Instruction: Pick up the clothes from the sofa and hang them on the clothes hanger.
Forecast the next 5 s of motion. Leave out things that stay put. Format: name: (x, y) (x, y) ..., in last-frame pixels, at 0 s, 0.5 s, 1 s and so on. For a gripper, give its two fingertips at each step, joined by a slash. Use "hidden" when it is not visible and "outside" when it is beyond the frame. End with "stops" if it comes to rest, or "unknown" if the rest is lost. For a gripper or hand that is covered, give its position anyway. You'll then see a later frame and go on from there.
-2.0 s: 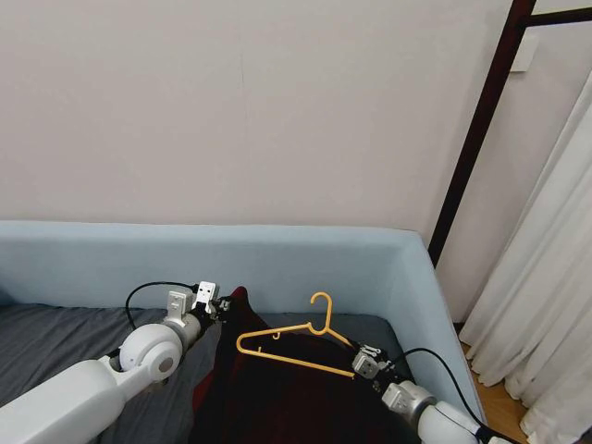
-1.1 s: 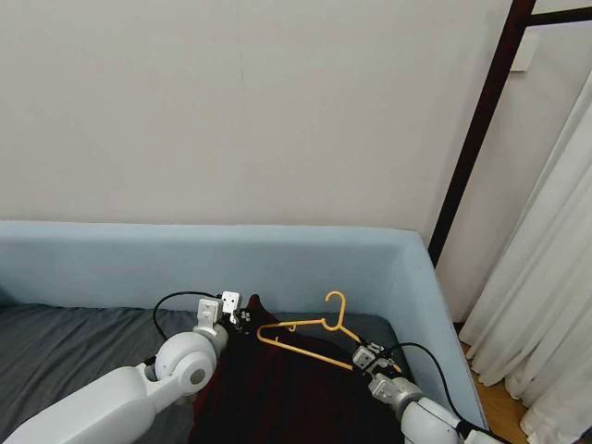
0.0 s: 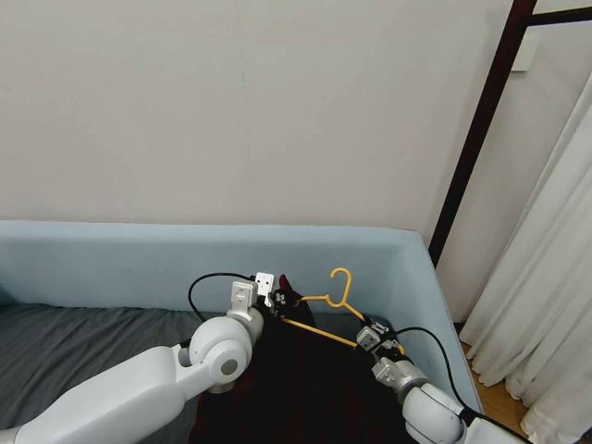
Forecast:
yellow clothes hanger: (333, 316) (325, 309) (319, 300) (314, 290) (316, 283) (316, 270) (311, 269) (304, 268) (311, 268) stops
dark red shirt: (300, 381) (301, 376) (300, 371) (299, 366) (299, 364) stops
robot's left gripper: (280, 291)/(280, 291) (294, 277)/(294, 277) (316, 282)/(316, 282) (320, 289)/(320, 289) (303, 305)/(303, 306) (290, 313)/(302, 320) (261, 269)/(292, 290) (234, 236)/(260, 257) (269, 226)/(284, 251) (267, 245)/(277, 273) (275, 270)/(278, 289)
robot's right gripper: (363, 318)/(362, 319) (357, 310)/(356, 311) (348, 298)/(347, 299) (344, 288)/(343, 289) (347, 284)/(346, 285) (347, 274)/(346, 275) (347, 270)/(346, 271) (337, 268)/(336, 269) (343, 267)/(342, 268) stops

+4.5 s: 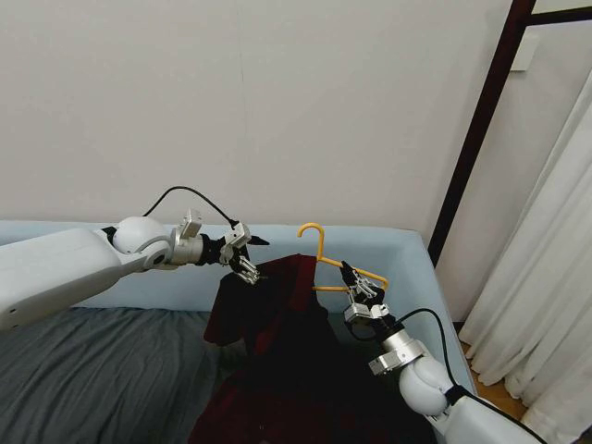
yellow clothes hanger: (312, 267) (311, 270) (309, 273) (308, 277) (303, 277) (296, 283) (291, 296) (291, 305) stops
dark red shirt: (296, 361) (296, 362) (296, 364) (296, 365) (294, 365) (292, 368) (291, 374) (291, 378) stops
robot's left gripper: (267, 245)/(277, 273) (275, 270)/(278, 289) (277, 284)/(278, 287) (279, 285)/(279, 287) (277, 286)/(278, 288) (266, 289)/(267, 291) (258, 308)/(259, 310) (260, 315)/(260, 317) (258, 321)/(258, 323) (256, 316)/(257, 318) (257, 314)/(257, 316)
robot's right gripper: (344, 266)/(343, 267) (344, 268)/(343, 269) (341, 270)/(340, 271) (340, 272)/(339, 273) (345, 269)/(334, 281) (366, 311)/(340, 337) (369, 345)/(346, 366) (359, 336)/(339, 356) (357, 345)/(342, 363) (345, 360)/(341, 366) (346, 364)/(346, 364)

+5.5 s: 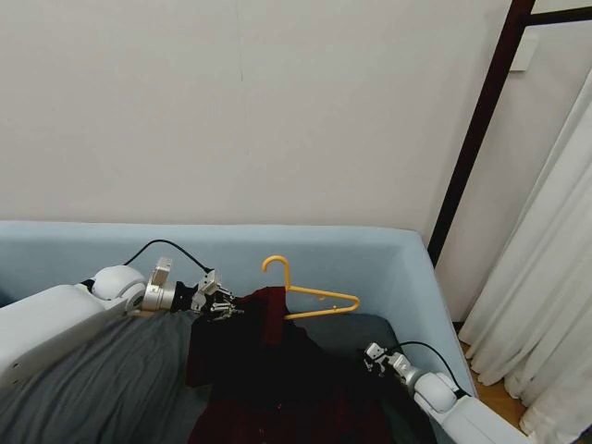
yellow clothes hanger: (282, 298) (283, 300) (281, 301) (280, 301) (280, 298) (278, 292) (270, 303) (259, 307) (257, 311) (279, 316) (312, 312)
dark red shirt: (293, 376) (293, 376) (292, 377) (291, 377) (292, 376) (297, 370) (299, 368) (297, 362) (298, 357) (308, 355) (320, 356)
robot's left gripper: (253, 306)/(253, 308) (253, 309)/(253, 311) (252, 312)/(252, 313) (249, 310)/(249, 312) (252, 307)/(252, 309) (248, 300)/(248, 302) (239, 307)/(239, 309) (225, 314)/(225, 317) (221, 319)/(221, 321) (235, 315)/(236, 318) (275, 319)/(275, 321)
robot's right gripper: (360, 349)/(360, 349) (360, 355)/(357, 357) (355, 358)/(344, 371) (345, 369)/(341, 375) (349, 371)/(349, 371) (372, 335)/(372, 335) (388, 305)/(388, 305) (393, 275)/(393, 275) (386, 252)/(386, 252) (383, 234)/(383, 234) (373, 228)/(373, 229)

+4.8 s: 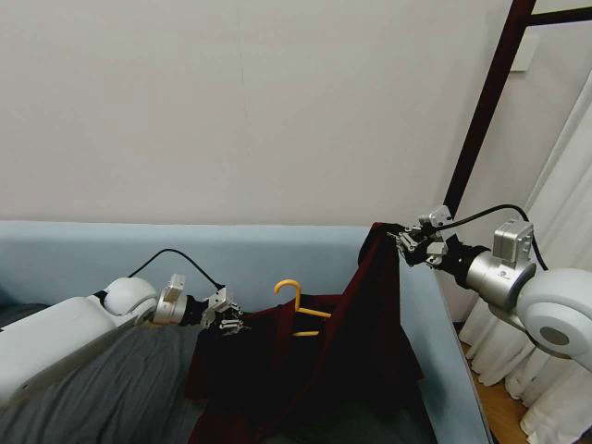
yellow clothes hanger: (293, 316) (339, 305) (333, 255) (322, 218) (313, 205) (300, 209) (292, 222) (300, 240) (308, 250) (312, 255) (316, 254)
dark red shirt: (314, 354) (328, 358) (315, 339) (305, 314) (299, 299) (293, 301) (285, 309) (290, 318) (297, 324) (300, 325) (304, 325)
robot's left gripper: (255, 324)/(255, 326) (306, 313)/(307, 315) (302, 265)/(303, 267) (284, 228)/(285, 229) (274, 215)/(275, 216) (267, 227)/(268, 229) (251, 233)/(252, 234) (262, 254)/(263, 256) (271, 263)/(272, 265) (275, 265)/(275, 267) (278, 263)/(278, 265)
robot's right gripper: (382, 226)/(382, 226) (361, 240)/(361, 240) (334, 275)/(334, 275) (331, 303)/(331, 304) (336, 314)/(336, 314) (349, 306)/(336, 316) (369, 270)/(336, 287) (377, 252)/(342, 270) (373, 258)/(346, 270) (364, 263)/(355, 267) (366, 265)/(366, 265)

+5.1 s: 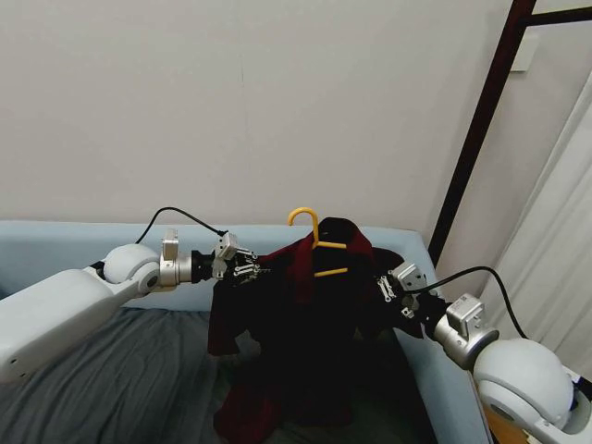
yellow clothes hanger: (317, 253) (339, 264) (350, 263) (342, 252) (324, 245) (315, 258) (327, 270) (336, 284) (340, 288) stops
dark red shirt: (304, 325) (322, 330) (329, 329) (328, 325) (317, 322) (313, 333) (323, 342) (332, 350) (335, 353) (336, 355) (344, 355)
robot's left gripper: (280, 263)/(280, 265) (298, 273)/(299, 276) (319, 272)/(320, 274) (308, 261)/(309, 263) (287, 256)/(288, 258) (276, 265)/(276, 268) (290, 275)/(290, 277) (296, 286)/(296, 289) (300, 290)/(300, 293) (301, 292)/(301, 294) (289, 263)/(289, 283)
robot's right gripper: (369, 264)/(369, 264) (386, 264)/(385, 264) (384, 270)/(384, 270) (378, 271)/(364, 289) (381, 253)/(348, 288) (404, 248)/(375, 278) (415, 273)/(395, 306) (413, 284)/(397, 316) (405, 300)/(399, 313) (402, 306)/(401, 310) (403, 306)/(402, 309)

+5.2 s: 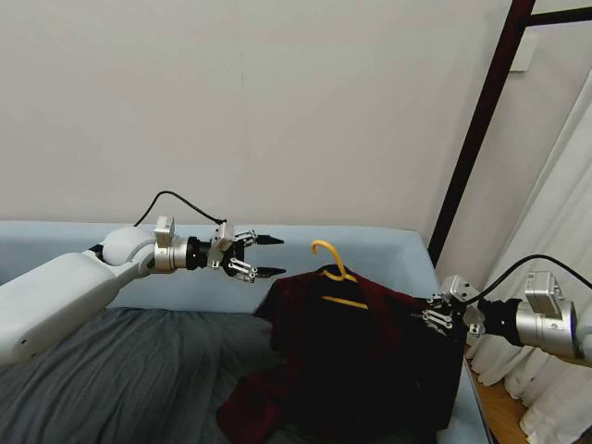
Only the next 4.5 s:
yellow clothes hanger: (342, 284) (335, 262) (337, 205) (333, 204) (330, 204) (330, 204) (333, 203) (333, 203) (333, 205) (340, 205)
dark red shirt: (350, 355) (344, 339) (335, 306) (337, 305) (337, 303) (339, 301) (344, 300) stops
robot's left gripper: (281, 245)/(282, 272) (264, 222)/(274, 255) (265, 209)/(292, 228) (277, 202)/(306, 216) (287, 204)/(308, 212) (300, 201)/(305, 203) (315, 199)/(315, 199) (300, 205)/(309, 208) (270, 214)/(299, 224) (235, 230)/(269, 238)
robot's right gripper: (402, 305)/(401, 308) (388, 289)/(387, 291) (388, 243)/(386, 244) (385, 240)/(383, 242) (381, 241)/(379, 243) (380, 243)/(377, 244) (384, 238)/(382, 239) (381, 239)/(379, 240) (378, 243)/(376, 244) (379, 245)/(377, 246)

